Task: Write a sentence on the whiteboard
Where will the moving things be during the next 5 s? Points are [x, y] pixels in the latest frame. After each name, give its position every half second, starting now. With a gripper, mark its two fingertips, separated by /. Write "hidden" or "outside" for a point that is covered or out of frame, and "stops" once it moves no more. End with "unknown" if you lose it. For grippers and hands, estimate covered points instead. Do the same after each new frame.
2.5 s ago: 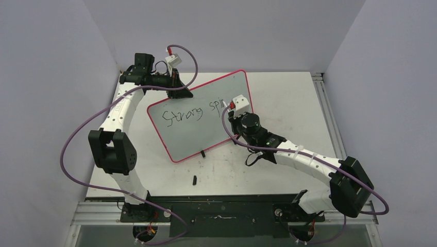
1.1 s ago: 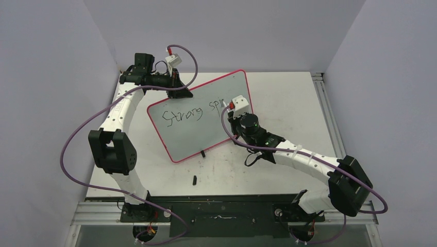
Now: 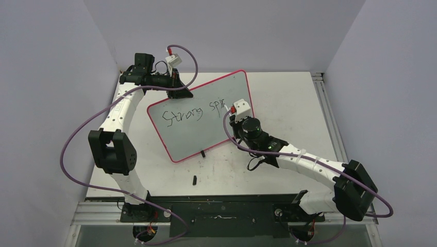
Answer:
robot's right gripper: [232, 121]/[235, 120] [233, 121]/[236, 119] [236, 118]/[239, 117] [235, 115]/[238, 113] [233, 112]/[236, 110] [233, 121]/[235, 120] [235, 123]/[238, 122] [236, 118]/[239, 116] stops

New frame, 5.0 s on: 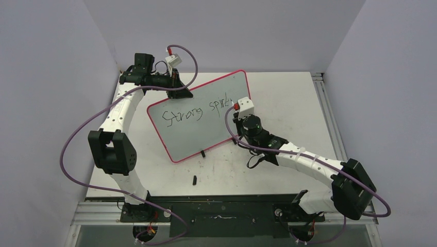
white marker pen: [236, 114] [234, 111] [233, 111] [237, 108] [233, 120] [220, 141] [203, 155] [199, 151] [201, 152] stops
robot's right gripper: [237, 119]/[240, 118] [235, 115]/[238, 113] [236, 115]/[238, 114] [238, 110]/[241, 109] [244, 115]/[247, 114] [217, 151]/[220, 149] [205, 157]/[207, 155] [202, 154]/[204, 152] [203, 153]/[205, 152] [208, 158]/[210, 156] [208, 156]/[210, 155]

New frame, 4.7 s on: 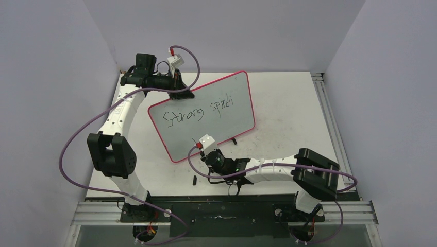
white marker pen: [203, 155] [203, 151] [202, 150] [205, 152] [204, 152] [204, 148] [205, 145] [206, 146] [207, 147] [209, 151] [205, 149]
robot's right gripper: [208, 158]/[210, 156] [207, 154]/[209, 152] [208, 152]/[210, 150] [211, 156]/[214, 154] [211, 155]/[214, 153] [209, 149]/[211, 147] [210, 145]/[212, 144] [212, 149]/[214, 147] [213, 150]/[215, 148] [214, 155]/[217, 153] [211, 151]/[214, 150]

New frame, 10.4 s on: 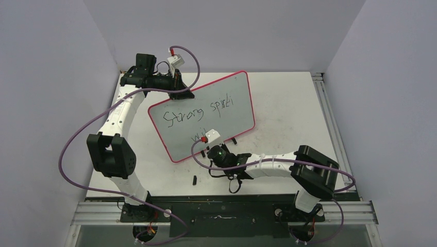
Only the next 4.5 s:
white marker pen: [208, 147] [209, 148] [211, 145] [211, 136] [210, 139] [211, 143] [210, 145] [210, 145] stops
robot's right gripper: [216, 153]/[219, 151] [217, 155]/[220, 153] [219, 149]/[221, 147] [219, 140]/[221, 139] [217, 143]/[220, 141] [218, 151]/[220, 150] [218, 153]/[220, 151] [219, 152]/[221, 150] stops

